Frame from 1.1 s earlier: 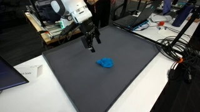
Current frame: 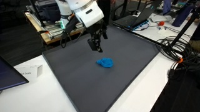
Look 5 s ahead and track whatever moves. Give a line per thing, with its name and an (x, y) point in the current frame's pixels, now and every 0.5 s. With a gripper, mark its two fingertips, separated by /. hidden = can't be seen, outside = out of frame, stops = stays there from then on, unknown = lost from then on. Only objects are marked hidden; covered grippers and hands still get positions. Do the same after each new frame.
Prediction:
gripper: (101, 52)/(106, 40) (100, 54)/(106, 43) (103, 54)/(109, 44) (107, 52)/(113, 43) (110, 51)/(118, 44) (112, 50)/(119, 45) (113, 49)/(120, 46) (118, 49)/(125, 47) (118, 51)/(125, 49) (114, 47)/(121, 46) (106, 43)/(114, 42)

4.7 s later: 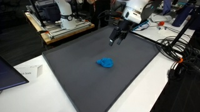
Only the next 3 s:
gripper: (110, 45)/(118, 44) (102, 42)/(110, 41) (98, 40)/(106, 38) (96, 38)/(104, 37) (94, 37)/(103, 35) (96, 28)/(104, 26) (97, 14)/(105, 11)

